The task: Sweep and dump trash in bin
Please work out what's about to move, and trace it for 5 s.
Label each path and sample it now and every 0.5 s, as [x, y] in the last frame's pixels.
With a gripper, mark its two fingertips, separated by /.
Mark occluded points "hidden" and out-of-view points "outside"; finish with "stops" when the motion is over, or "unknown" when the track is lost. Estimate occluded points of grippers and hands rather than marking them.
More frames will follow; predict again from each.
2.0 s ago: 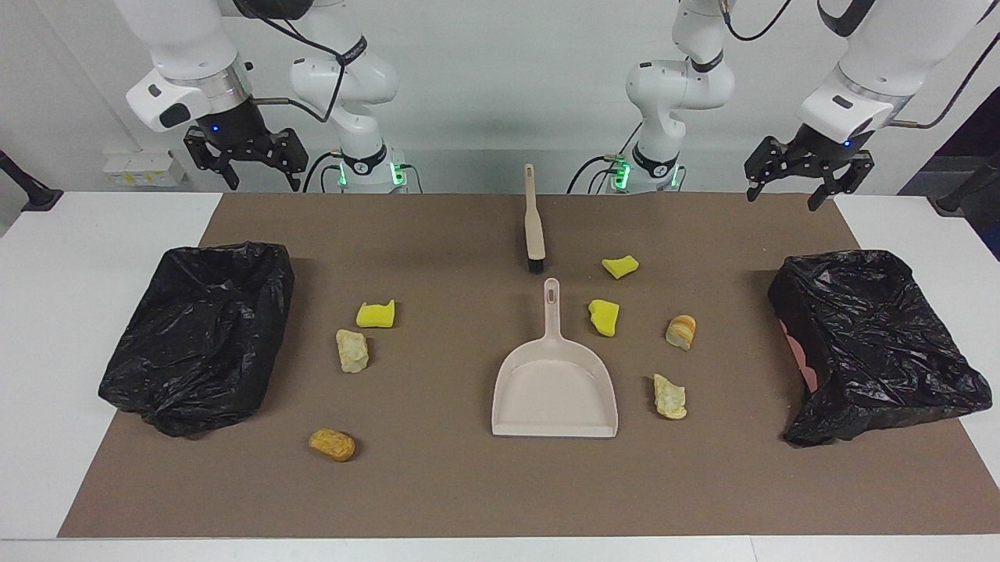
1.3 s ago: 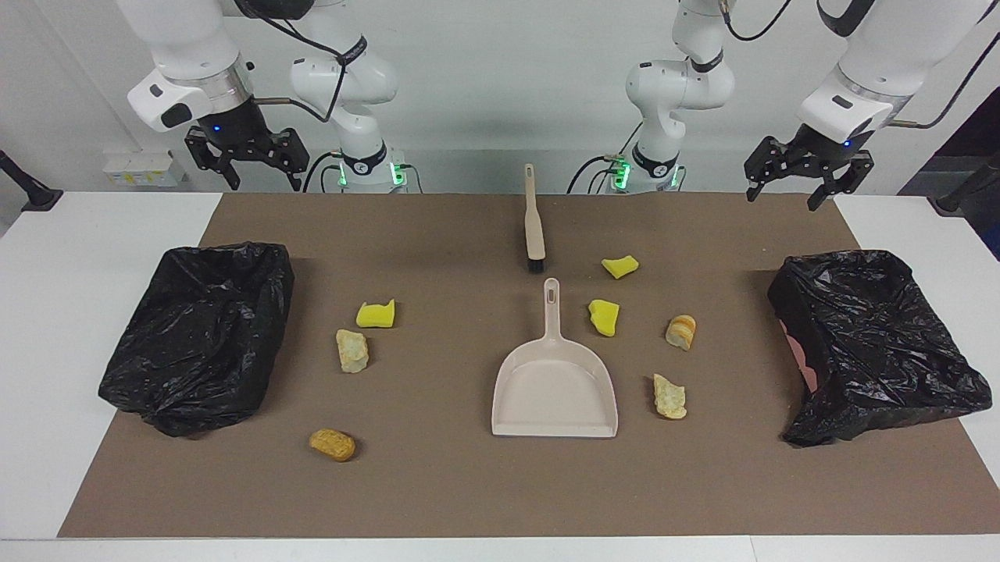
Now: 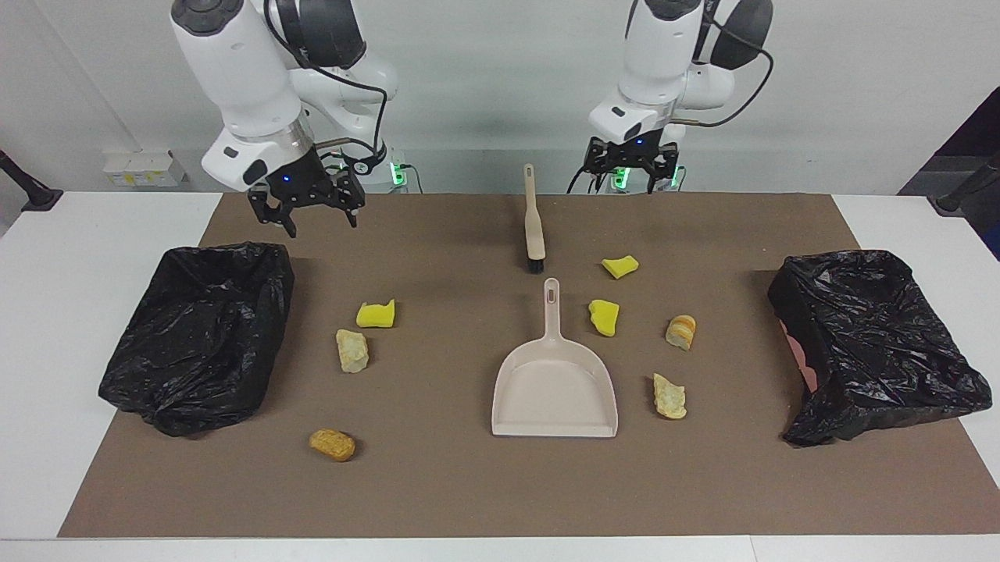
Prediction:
beige dustpan: [553, 376] [553, 376] [553, 376] [553, 376] [553, 376] [557, 376] [547, 378] [535, 349] [516, 322] [507, 314] [508, 311]
beige hand brush: [533, 222] [533, 222] [533, 222] hidden [527, 222] hidden [662, 270] [691, 308] [715, 354] [707, 376] [648, 354]
pale cream chunk: [669, 397] [669, 397] [669, 397] [669, 397] [669, 397] [669, 397] [669, 397] [669, 397] [669, 397] [667, 397] [617, 366]
robot's left gripper: [597, 187]/[645, 191] [533, 194]/[573, 197] [508, 186]/[543, 190] [514, 187]/[538, 190] [522, 189]/[532, 190] [559, 179]/[570, 180] [642, 215]/[654, 216] [687, 272]/[701, 274] [722, 318]/[736, 321] [726, 332]/[739, 337] [672, 313]/[684, 319]
robot's right gripper: [296, 234]/[352, 224] [387, 295]/[438, 283] [483, 320]/[530, 313] [520, 328]/[563, 325] [540, 324]/[567, 321] [535, 328]/[550, 327] [512, 326]/[527, 322] [485, 284]/[497, 276] [457, 295]/[462, 282] stops

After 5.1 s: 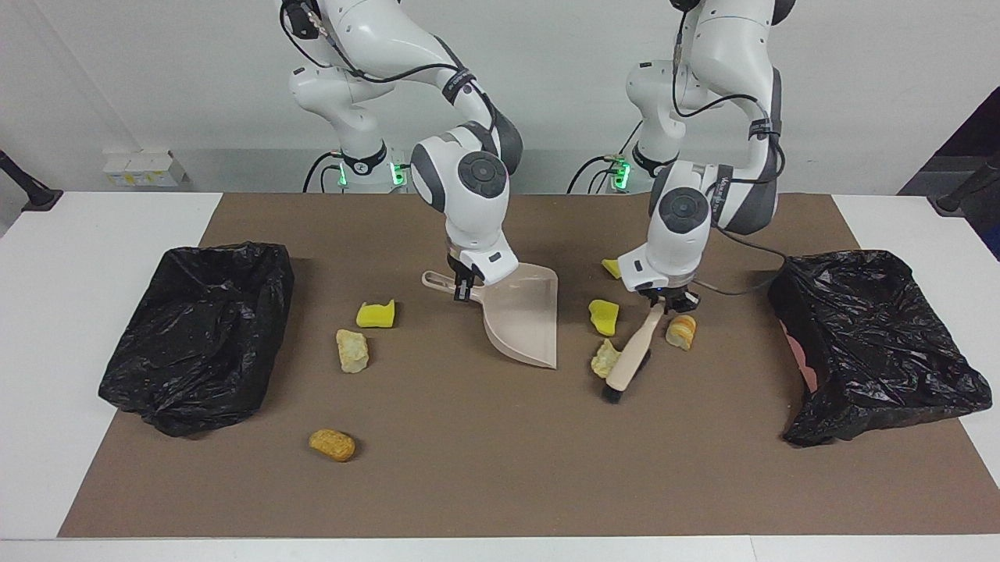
beige hand brush: [636, 348] [595, 324] [590, 297] [646, 297] [699, 298] [706, 297] [634, 286] [586, 272] [571, 266] [557, 265] [537, 261]
yellow sponge piece: [603, 317] [594, 307] [579, 292] [578, 292] [578, 292] [578, 292] [573, 291] [535, 283] [530, 284] [527, 284] [513, 295]
orange-crusted bread piece: [681, 331] [681, 331] [681, 331] [681, 331] [681, 331] [674, 330] [620, 324] [574, 315] [568, 314] [561, 314] [555, 312]
pale cream chunk: [606, 359] [567, 334] [535, 310] [537, 312] [537, 312] [537, 312] [538, 312] [543, 314] [542, 316] [538, 317] [534, 321]
robot's left gripper: [659, 308]/[670, 313] [590, 267]/[600, 273] [584, 251]/[596, 255] [671, 241]/[684, 242] [691, 252]/[703, 250] [675, 252]/[686, 250] [611, 243]/[622, 242] [572, 232]/[582, 231] [563, 227]/[574, 227] [541, 225]/[552, 225] [527, 215]/[538, 216]

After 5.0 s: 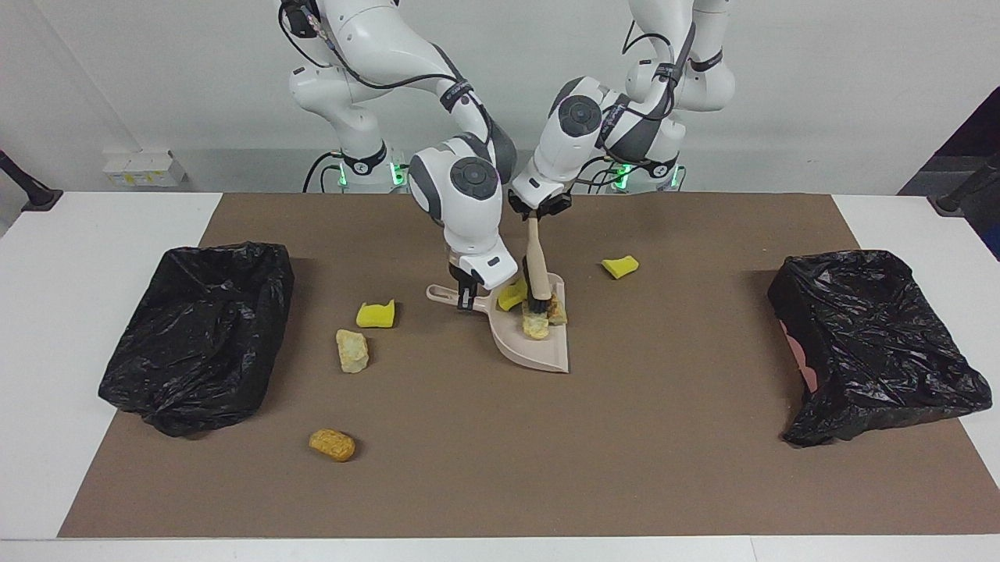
beige dustpan: [516, 318] [519, 318] [519, 309] [517, 304] [519, 303] [519, 306] [519, 309] [514, 314] [505, 320] [455, 315] [321, 293]
beige hand brush: [536, 261] [594, 220] [625, 212] [628, 217] [623, 246] [598, 257] [568, 270] [572, 259] [573, 261] [569, 250] [533, 221]
small yellow sponge piece: [620, 265] [620, 265] [620, 265] [620, 265] [614, 272] [588, 281] [557, 292] [543, 298] [536, 304] [490, 298] [362, 279]
yellow sponge piece: [512, 295] [517, 295] [513, 289] [509, 284] [511, 283] [511, 285] [511, 289] [509, 295] [500, 300] [454, 292] [324, 271]
orange-crusted bread piece: [555, 312] [558, 311] [553, 298] [552, 294] [552, 290] [545, 294] [538, 298] [530, 317] [522, 323] [475, 319] [339, 299]
pale cream chunk: [534, 322] [537, 322] [534, 312] [533, 308] [534, 304] [529, 310] [522, 317] [511, 326] [500, 332] [451, 329] [312, 310]
robot's left gripper: [529, 214]/[540, 215] [563, 175]/[574, 171] [579, 185]/[586, 178] [582, 209]/[588, 201] [571, 238]/[577, 231] [548, 250]/[556, 244] [515, 231]/[524, 227] [542, 219]/[552, 215] [551, 218]/[562, 216] [535, 192]/[545, 192] [509, 181]/[519, 180]
robot's right gripper: [468, 311]/[469, 299] [469, 312]/[470, 299] [468, 311]/[468, 298] [468, 307]/[467, 295] [469, 307]/[468, 294] [470, 307]/[469, 295] [469, 308]/[469, 295] [465, 310]/[466, 297] [429, 312]/[430, 299] [342, 304]/[345, 289] [240, 285]/[246, 270]

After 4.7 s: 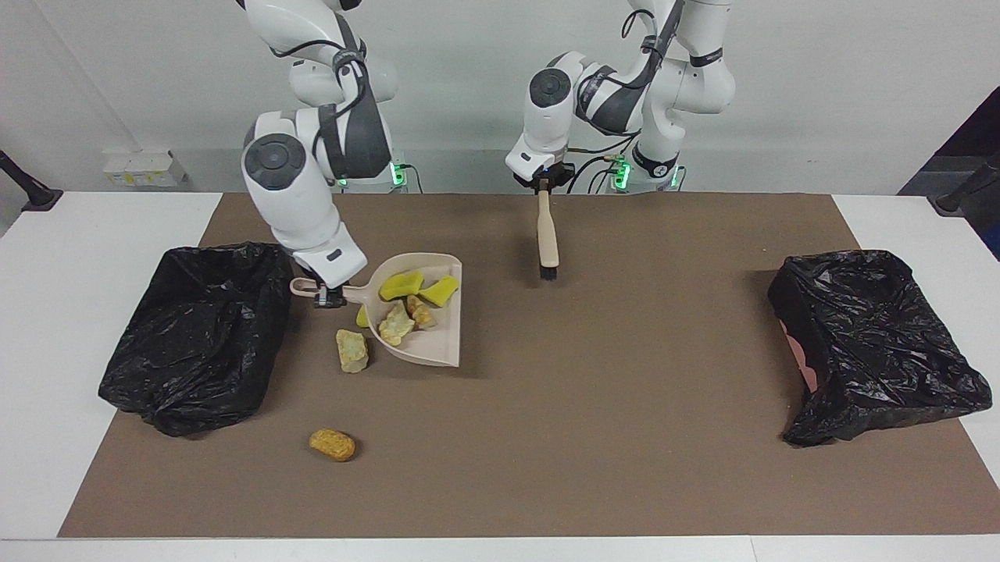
beige dustpan: [400, 308] [254, 281] [148, 270] [128, 276] [125, 274] [124, 262] [184, 265] [264, 289] [346, 323] [413, 345] [491, 356]
beige hand brush: [547, 228] [522, 215] [519, 215] [517, 214] [517, 214] [517, 214] [517, 214] [517, 214] [517, 214] [517, 214] hidden
small yellow sponge piece: [439, 290] [297, 269] [207, 265] [189, 275] [204, 290] [218, 291] hidden [223, 287] stops
yellow sponge piece: [402, 284] [258, 259] [163, 247] [147, 253] [171, 268] [211, 276] hidden [234, 276] stops
orange-crusted bread piece: [420, 312] [271, 287] [176, 276] [159, 288] [167, 340] [173, 368] stops
pale cream chunk: [395, 323] [241, 298] [143, 286] [134, 292] [201, 313] [231, 323] hidden [231, 323] stops
robot's left gripper: [517, 182]/[527, 182] [508, 182]/[518, 181] [505, 185]/[517, 184] [497, 194]/[533, 196] [570, 247]/[612, 250] [656, 244]/[706, 251] [725, 208]/[782, 218] [751, 204]/[809, 214] [761, 206]/[820, 214] stops
robot's right gripper: [295, 295]/[299, 281] [182, 274]/[188, 259] [70, 249]/[78, 235] [40, 246]/[54, 233] [53, 223]/[66, 209] [54, 208]/[65, 193] [121, 225]/[132, 211] [214, 247]/[228, 236] [316, 267]/[332, 261] [424, 286]/[439, 283] [508, 300]/[523, 299]

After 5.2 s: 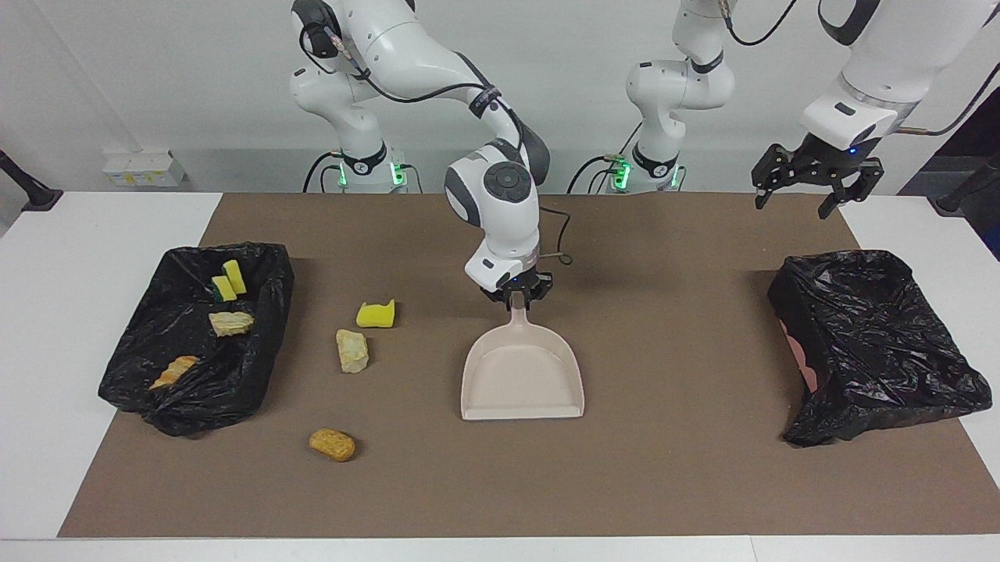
beige dustpan: [522, 361] [522, 361] [522, 361] [522, 361] [522, 361] [522, 361] [523, 362] [526, 365] [541, 358] [540, 343] [530, 325]
beige hand brush: hidden hidden [517, 214] [517, 214] [517, 214] [517, 214] [517, 215] [517, 217] [469, 233] [399, 281] [335, 338]
robot's left gripper: [762, 205]/[820, 213] [747, 204]/[805, 213] [640, 240]/[694, 249] [567, 280]/[615, 287] [530, 294]/[572, 301] [513, 293]/[555, 300] [507, 300]/[540, 305] [537, 310]/[550, 314] [584, 309]/[594, 318] [582, 300]/[589, 310] [570, 286]/[576, 296]
robot's right gripper: [511, 308]/[526, 307] [493, 288]/[537, 286] [479, 224]/[523, 222] [494, 185]/[534, 182] [499, 184]/[535, 182] [500, 193]/[534, 192] [505, 188]/[530, 187] [513, 190]/[523, 190] [468, 195]/[479, 197] [377, 257]/[389, 258] [302, 319]/[317, 318]

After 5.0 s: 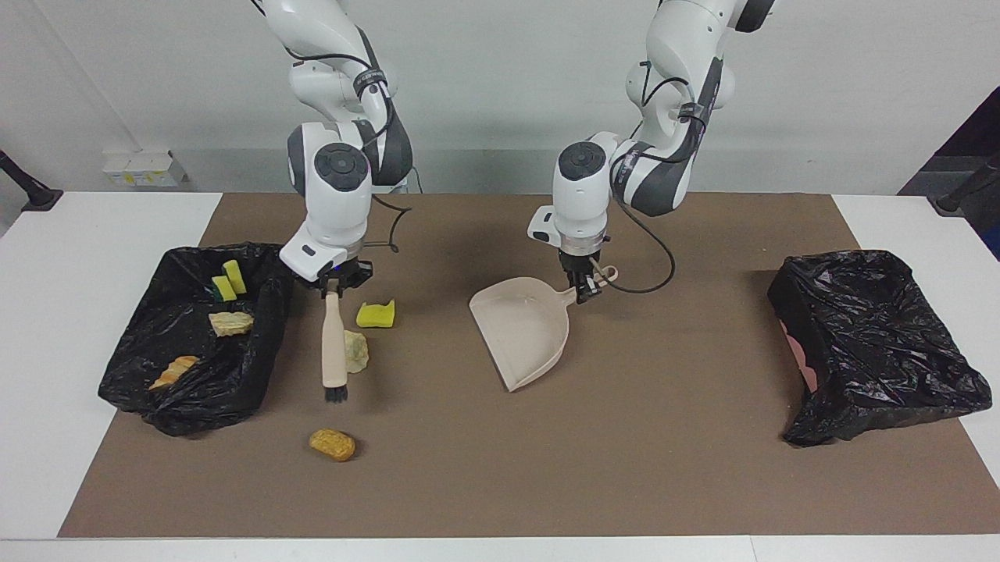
beige dustpan: [530, 325] [519, 311] stops
beige hand brush: [333, 340] [300, 396] [333, 420] [359, 395] [360, 387] [384, 381] [443, 352] [472, 331] [475, 310] [358, 312] [353, 307]
golden brown nugget: [331, 445] [331, 445] [351, 433] [395, 400] [414, 386] [427, 380] [468, 356] [497, 334] [532, 311] stops
robot's right gripper: [301, 321]/[315, 320] [277, 379]/[291, 377] [294, 382]/[307, 377] [350, 341]/[362, 335] [307, 345]/[319, 339] [336, 348]/[348, 342] [424, 309]/[435, 305] [473, 272]/[484, 267] [424, 262]/[436, 260] [349, 263]/[361, 265] [339, 262]/[351, 263]

